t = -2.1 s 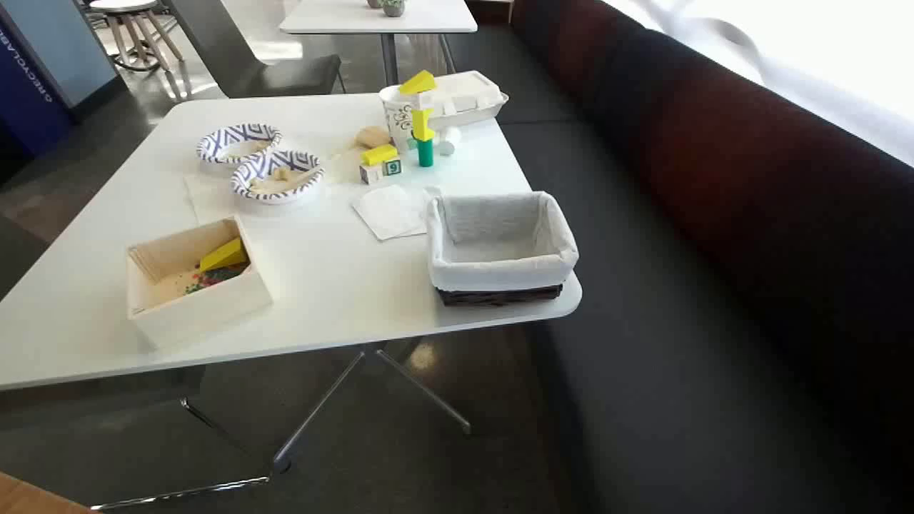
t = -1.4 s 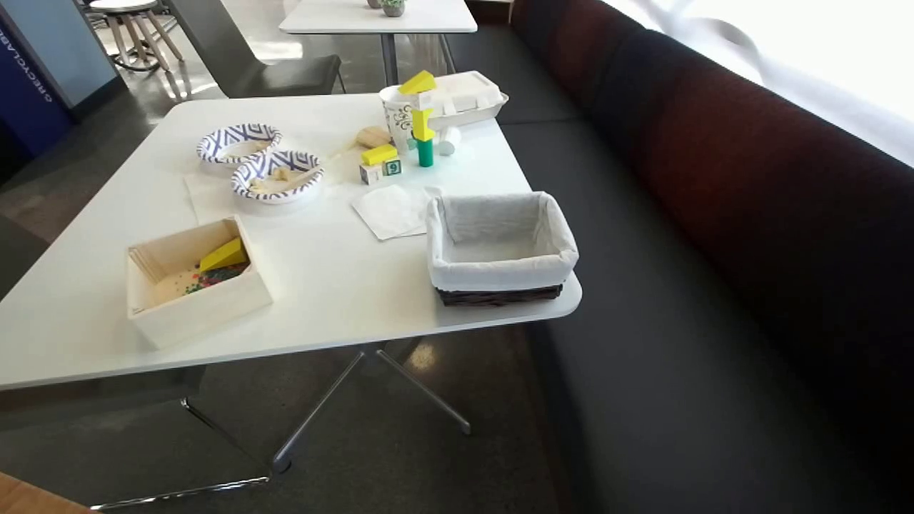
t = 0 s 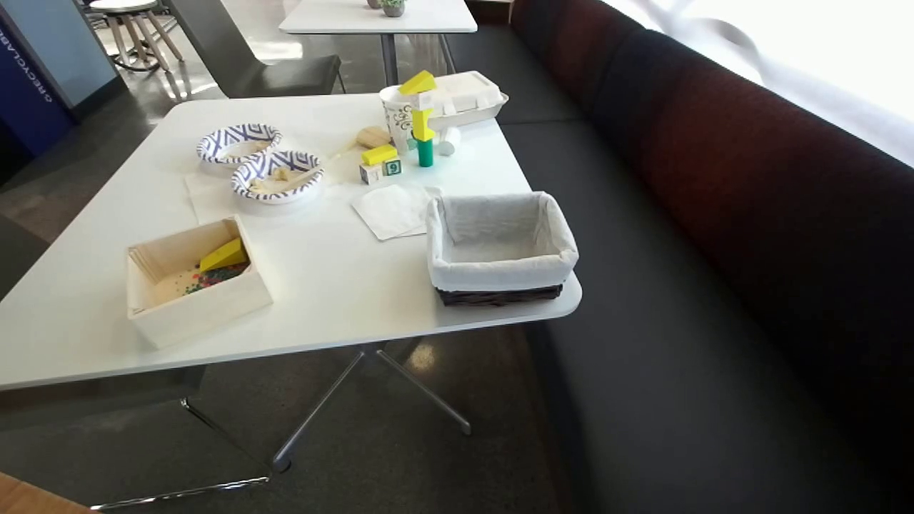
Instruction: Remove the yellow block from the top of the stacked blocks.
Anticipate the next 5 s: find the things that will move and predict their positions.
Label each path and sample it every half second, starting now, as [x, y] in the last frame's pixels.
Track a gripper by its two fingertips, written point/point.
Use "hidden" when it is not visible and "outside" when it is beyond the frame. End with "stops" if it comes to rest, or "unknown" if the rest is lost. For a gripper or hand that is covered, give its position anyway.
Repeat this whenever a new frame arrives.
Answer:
gripper: outside outside outside outside [313, 10]/outside [377, 35]/[362, 19] [391, 44]/[378, 29] [407, 58]/[392, 43] [414, 85]/[401, 68] [418, 88]/[405, 69] [427, 84]/[413, 66]

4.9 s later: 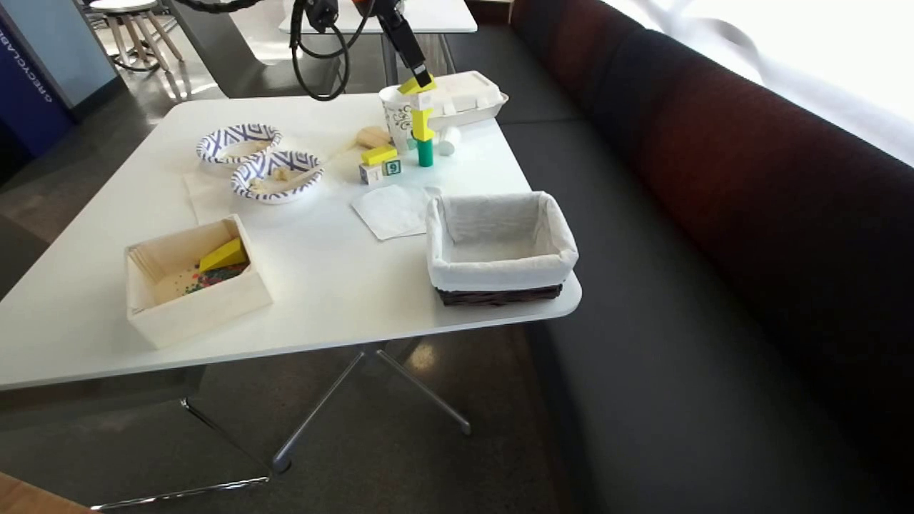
yellow wedge block: [418, 83] [418, 83] [418, 83] [417, 80] [412, 64] [401, 53] [390, 55] [388, 75] [370, 102] [353, 118] [342, 130]
gripper: [426, 84]/[412, 66] [433, 86]/[420, 71] [434, 86]/[425, 75] [434, 86]/[427, 78] [438, 76]/[432, 70] [415, 52]/[407, 48] [413, 50]/[405, 46] [408, 79]/[399, 74] [390, 102]/[381, 96] [377, 115]/[369, 110] [362, 131]/[354, 125]

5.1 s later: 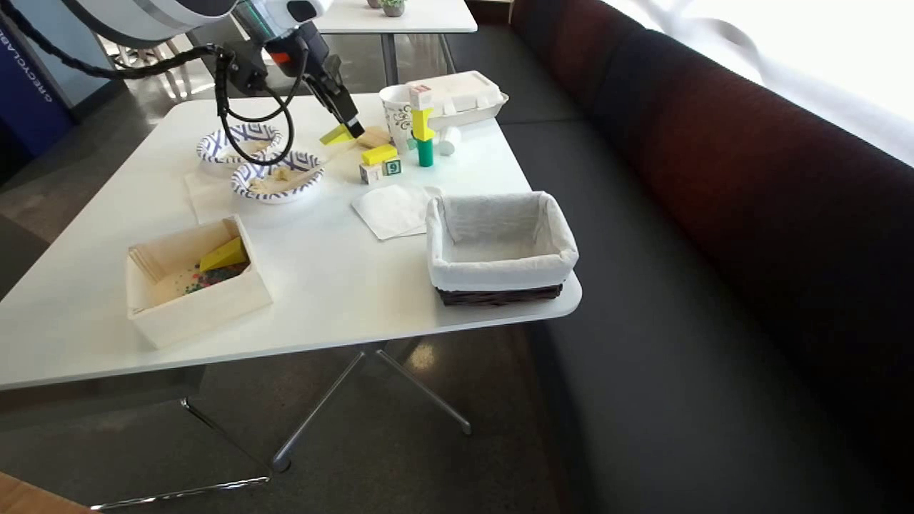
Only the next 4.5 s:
yellow wedge block: [338, 133] [353, 134] [361, 137] [367, 140] [370, 143] stops
gripper: [358, 134]/[350, 129] [372, 134]/[365, 127] [385, 137]/[378, 131] [384, 142]/[376, 137] [387, 144]/[379, 139] [390, 146]/[382, 141] [393, 146]/[377, 135] [380, 122]/[355, 108] [323, 102]/[297, 89] [306, 95]/[278, 81]

